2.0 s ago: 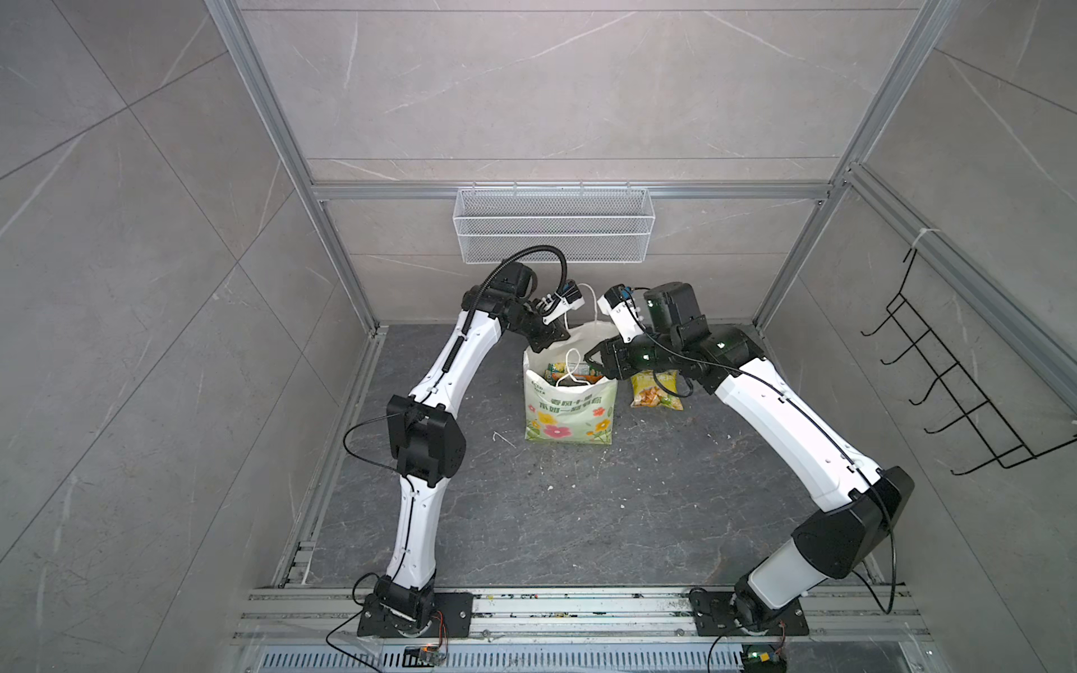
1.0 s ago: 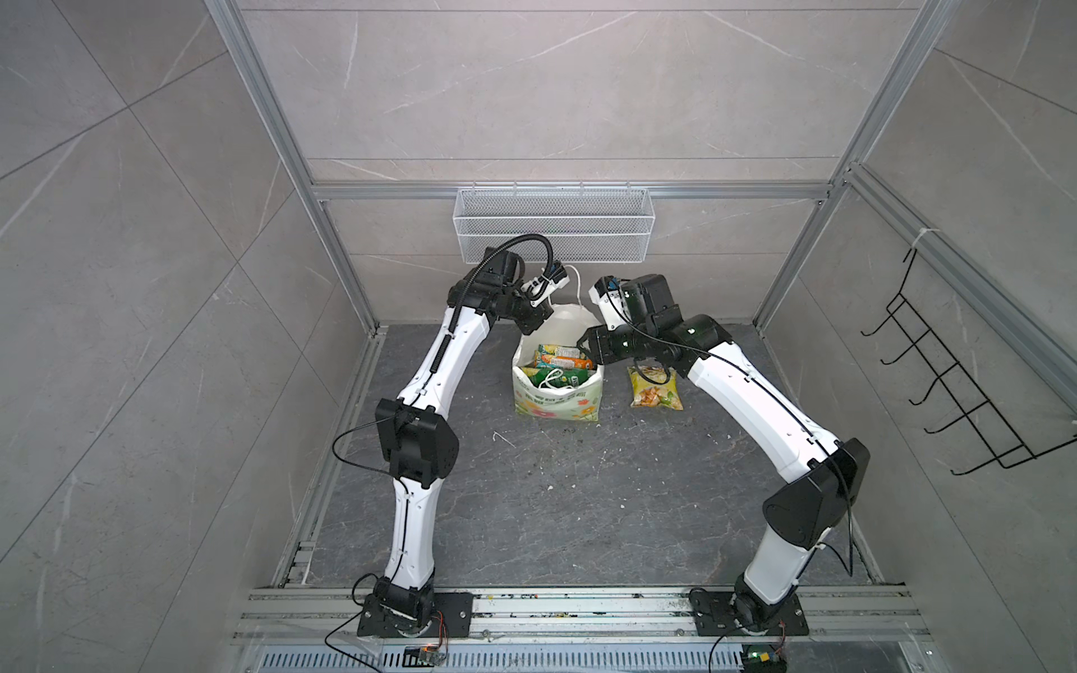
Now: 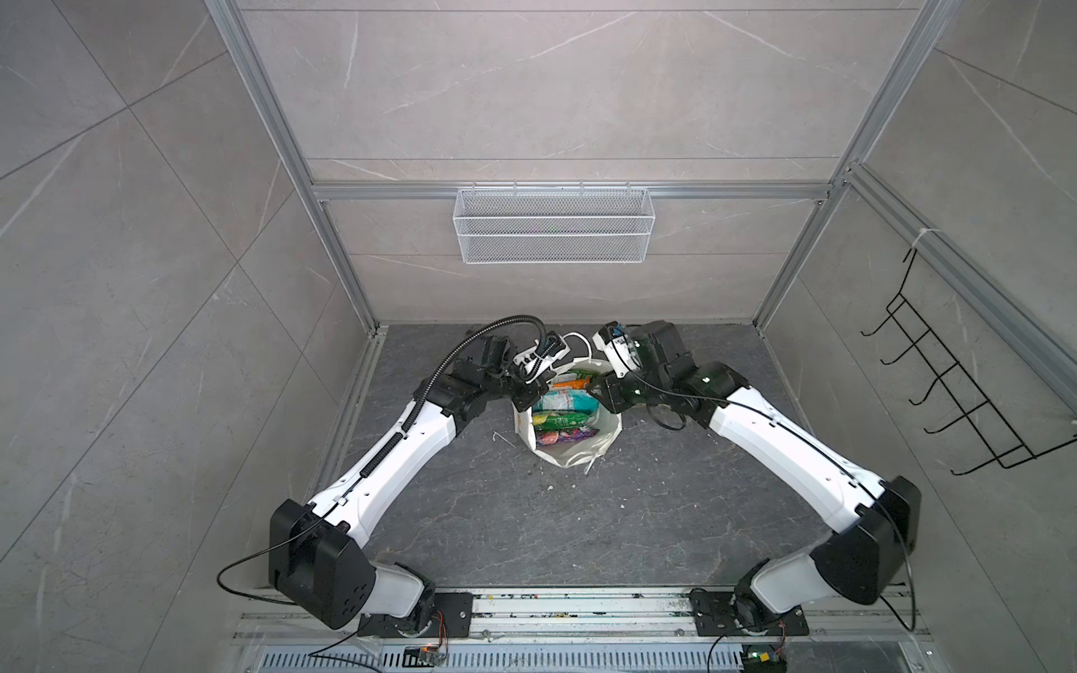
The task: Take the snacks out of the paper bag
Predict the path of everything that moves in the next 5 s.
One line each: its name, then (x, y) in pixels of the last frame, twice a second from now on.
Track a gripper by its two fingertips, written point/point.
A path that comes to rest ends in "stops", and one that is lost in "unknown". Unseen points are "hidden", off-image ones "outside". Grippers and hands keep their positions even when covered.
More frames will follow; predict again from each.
green snack packet: (562, 421) (561, 421) (560, 421) (560, 421) (560, 419) (560, 416) (570, 406) (592, 387) (643, 360) (678, 377) (707, 410)
right gripper: (589, 390)/(592, 395) (574, 406)/(580, 416) (561, 419)/(570, 432) (558, 419)/(565, 430) (569, 419)/(573, 425) (584, 415)/(588, 420) (605, 403)/(608, 408) (632, 388)/(636, 393) (676, 365)/(680, 370) (699, 362)/(703, 366) (712, 377)/(719, 379)

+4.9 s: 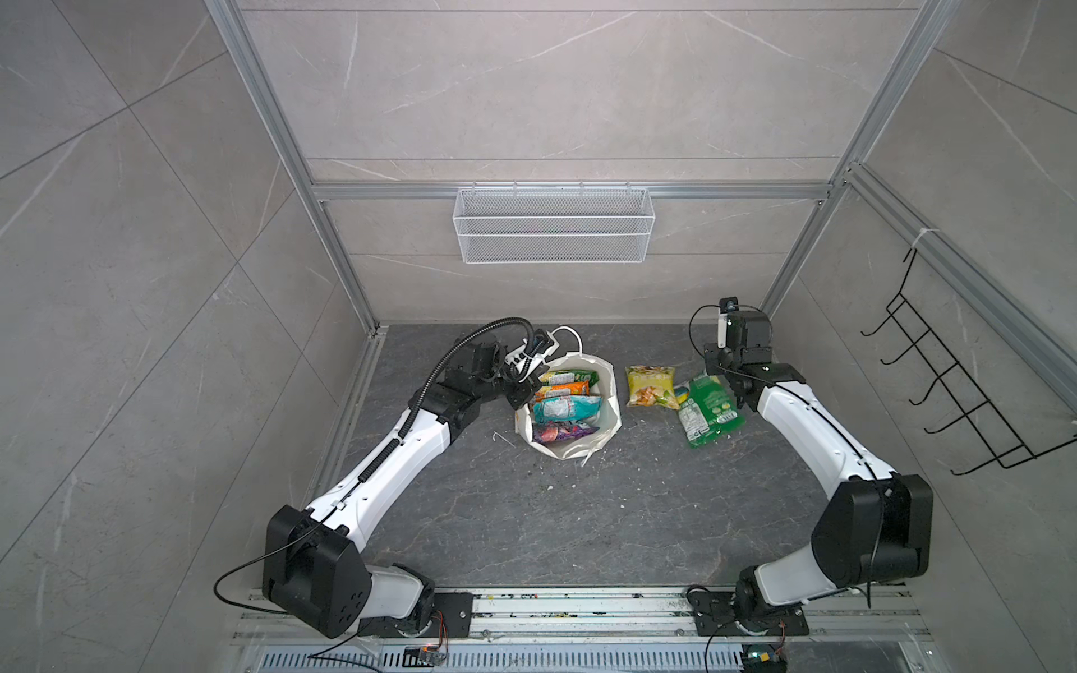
right gripper: (715, 377)/(720, 379) (697, 377)/(713, 382) (685, 382)/(705, 389) (676, 390)/(698, 397) (668, 399)/(690, 405) (648, 379)/(671, 387) (627, 376)/(649, 384) (631, 390)/(649, 397) (645, 384)/(663, 391) (660, 371)/(681, 379) (675, 358)/(698, 367)

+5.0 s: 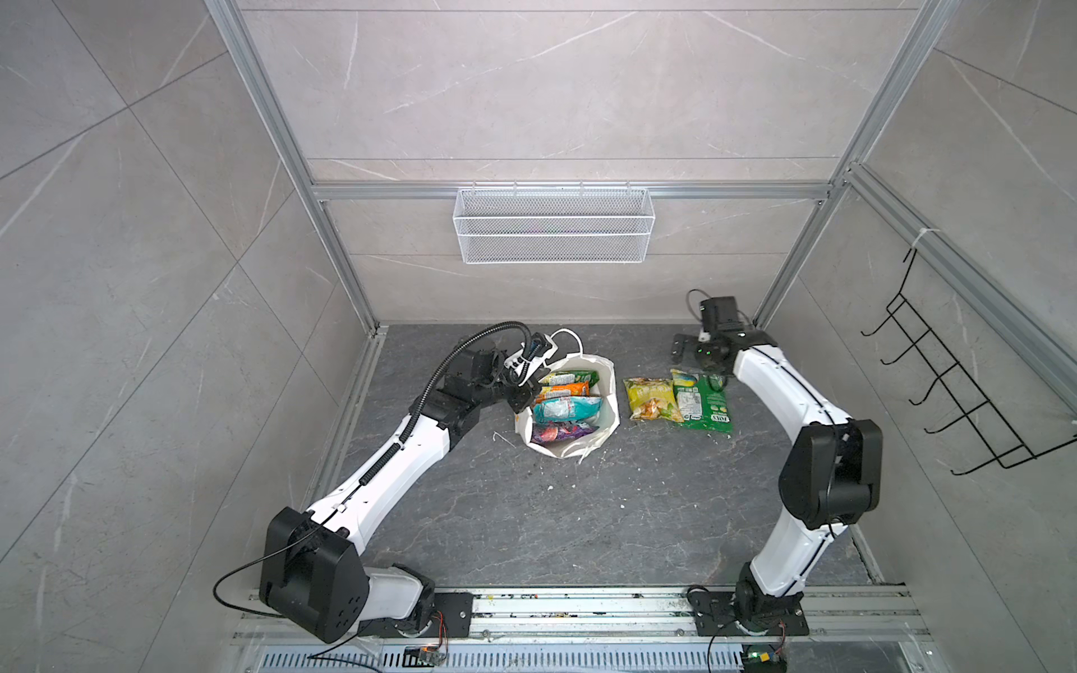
right gripper: (675, 358)/(698, 367) (680, 368)/(703, 376) (686, 378)/(708, 385) (689, 374)/(712, 382) (628, 388)/(646, 407) (583, 415)/(597, 434) (559, 416)/(569, 434) (550, 416)/(560, 432) (548, 416)/(558, 430) (554, 417)/(563, 429) (558, 417)/(568, 432)

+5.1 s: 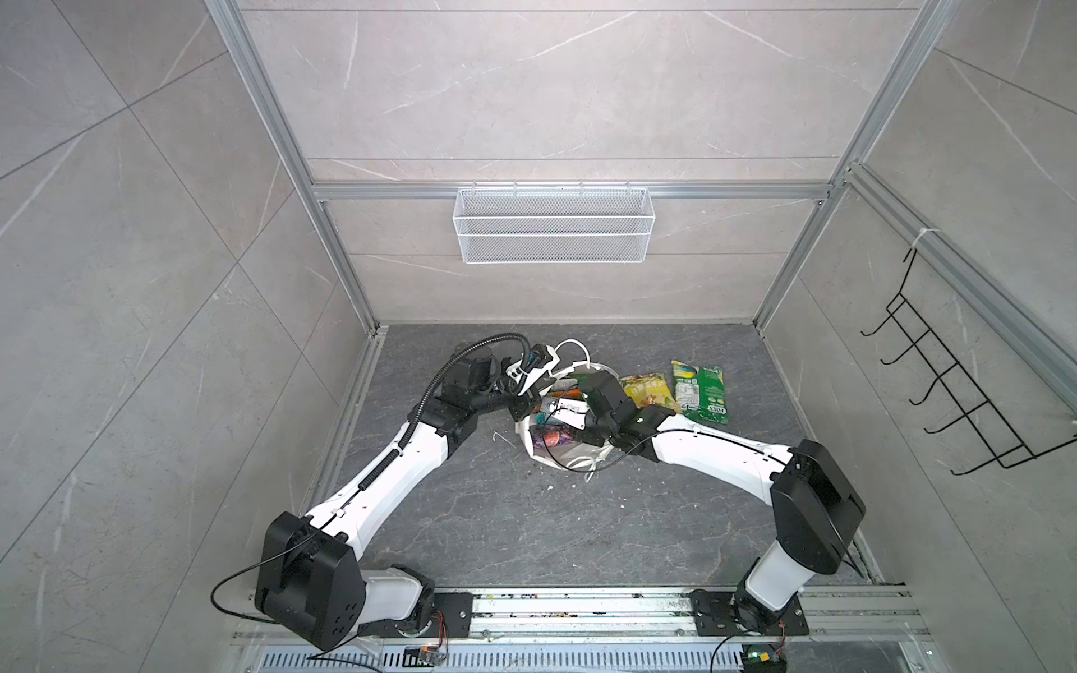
teal snack packet: (565, 416) (564, 416) (565, 414) (566, 412) (567, 405) (573, 398) (603, 363) (676, 341) (737, 347) (758, 363) (750, 375)
right gripper: (559, 417)/(569, 432) (552, 416)/(561, 429) (554, 417)/(560, 425) (565, 415)/(568, 420) (578, 412)/(582, 417) (594, 405)/(598, 410) (624, 370)/(628, 375) (681, 342)/(685, 345) (727, 340)/(732, 340) (745, 354)/(750, 354) (734, 365)/(741, 366)

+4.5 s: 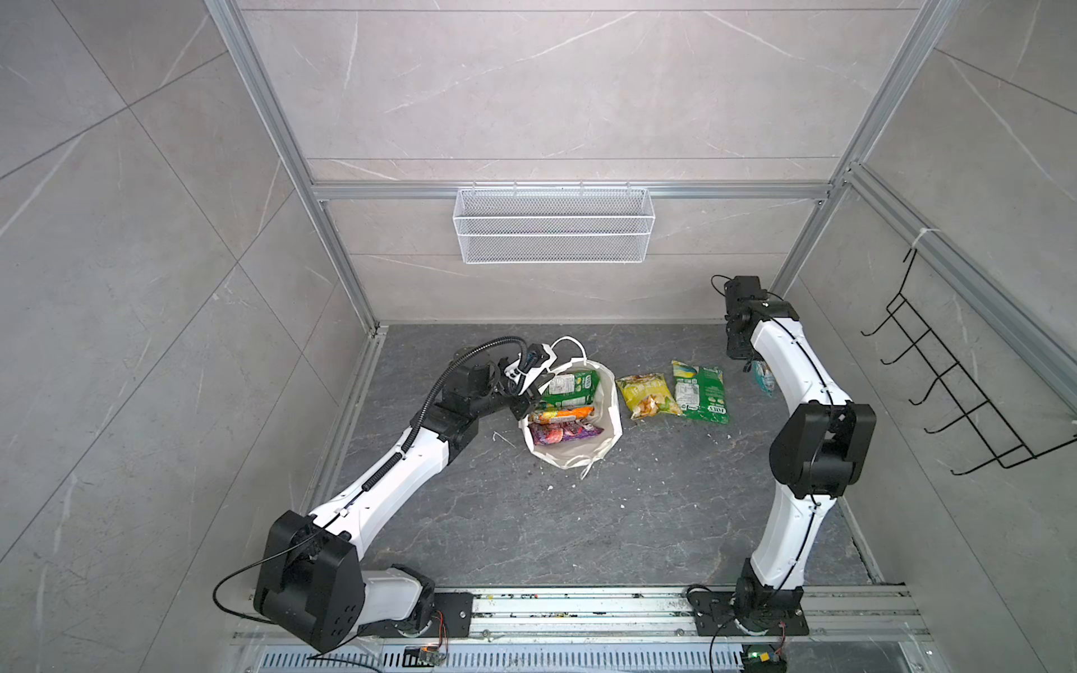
teal snack packet: (759, 362) (751, 374) (742, 386) stops
right gripper: (745, 353)/(751, 353) (735, 364)/(741, 365) (724, 375)/(732, 376) (727, 370)/(743, 376) (714, 367)/(737, 377) (684, 377)/(709, 385) (670, 375)/(694, 382) (673, 378)/(696, 382) (676, 380)/(698, 382) (666, 377)/(689, 380) (656, 376)/(679, 380)

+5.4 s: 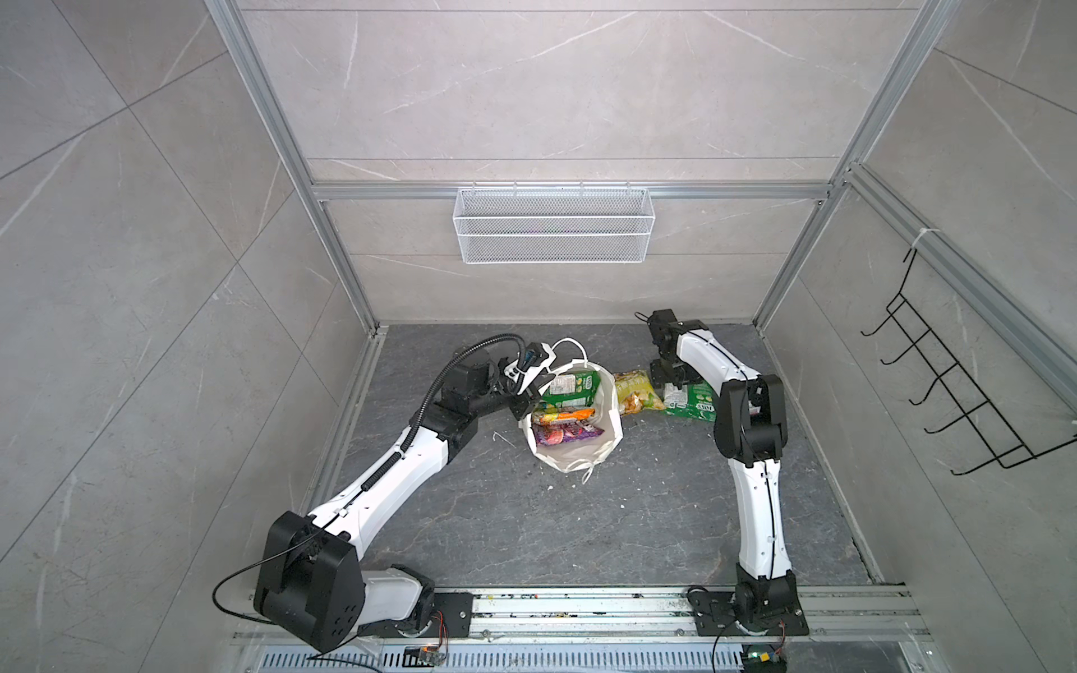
right gripper: (656, 384)/(678, 387) (665, 388)/(685, 391) (663, 390)/(684, 393) (638, 383)/(661, 388) (620, 381)/(643, 387) (617, 384)/(638, 390) (633, 369)/(656, 376) (668, 358)/(692, 364) (685, 375)/(708, 381) (685, 382)/(708, 387) (680, 385)/(703, 390)

